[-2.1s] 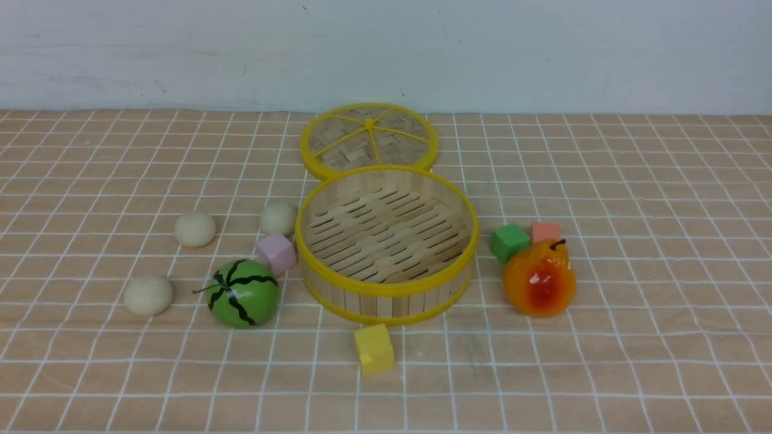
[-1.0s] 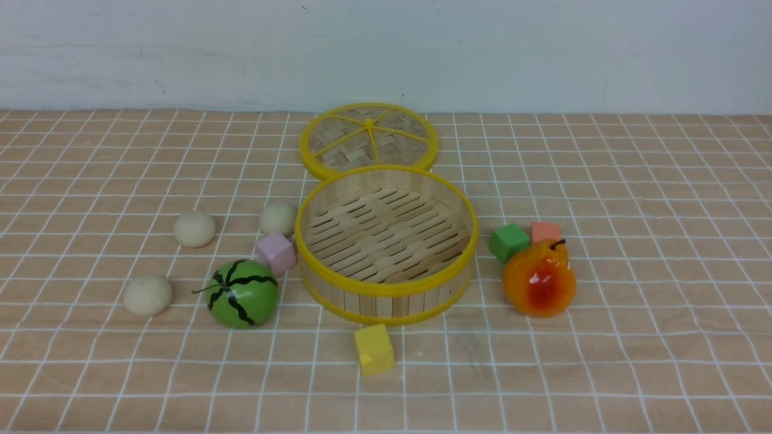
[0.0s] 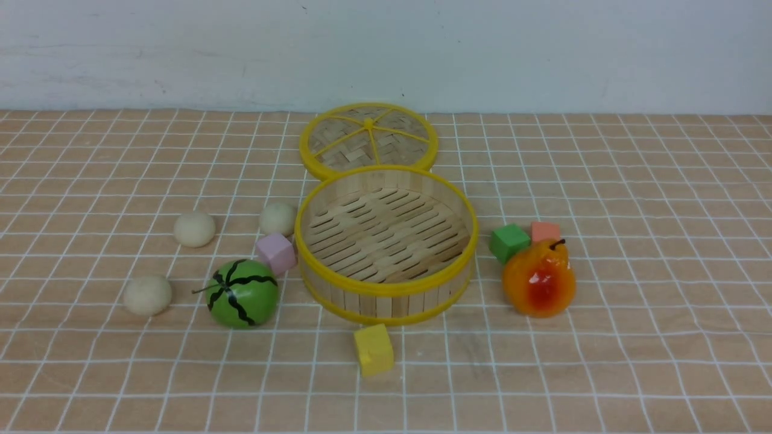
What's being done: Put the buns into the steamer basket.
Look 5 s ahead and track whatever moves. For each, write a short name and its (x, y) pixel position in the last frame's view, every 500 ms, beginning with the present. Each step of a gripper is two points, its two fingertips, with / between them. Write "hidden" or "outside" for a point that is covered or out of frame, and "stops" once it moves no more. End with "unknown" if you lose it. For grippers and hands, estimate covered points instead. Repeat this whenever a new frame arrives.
white bun: (147, 295) (147, 295) (147, 295) (147, 295) (147, 295) (147, 295) (147, 297) (148, 283) (202, 215) (326, 200) (377, 226)
robot's left gripper: outside outside/(4, 286) (80, 262)/(96, 253) (135, 233)/(158, 224) (121, 272)/(146, 265) (133, 269)/(157, 261) (140, 266)/(163, 257) (154, 277)/(155, 277) (184, 168)/(184, 168) (355, 166)/(355, 166) (392, 211)/(392, 211)

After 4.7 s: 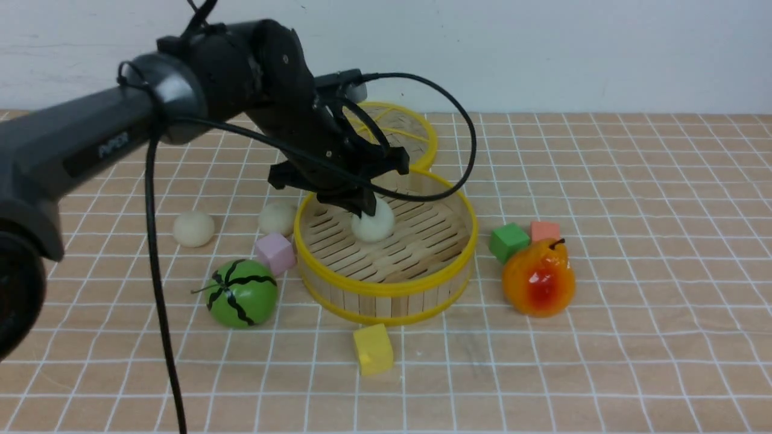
white bun: (373, 221) (380, 229) (386, 237) (393, 246) stops
white bun: (194, 229) (194, 229) (194, 229) (194, 229) (194, 229) (194, 230) (219, 227) (340, 200) (431, 194) (435, 226) (436, 225)
robot's left gripper: (381, 194)/(382, 194) (394, 217)/(395, 216) (382, 229)/(404, 223) (223, 144)/(250, 139) (179, 187)/(200, 183) (194, 212)/(212, 208) (199, 212)/(199, 212) (309, 121)/(309, 121) (444, 175)/(444, 175) (436, 207)/(452, 206) (330, 122)/(367, 119)

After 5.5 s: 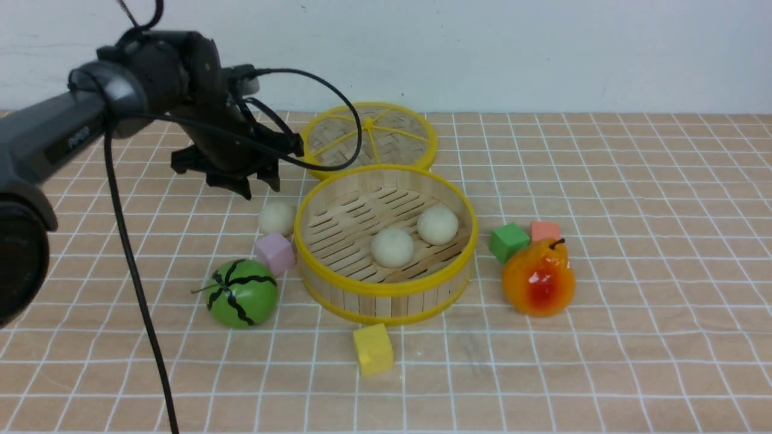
white bun: (279, 219) (279, 219) (270, 211) (300, 216) (330, 221) (347, 224) stops
robot's left gripper: (256, 175)/(283, 169) (272, 202)/(293, 197) (277, 189)/(277, 189) (321, 112)/(321, 112) (345, 191)/(347, 189) (325, 205)/(356, 188) (219, 32)/(278, 11) outside outside outside (5, 420)/(5, 420)

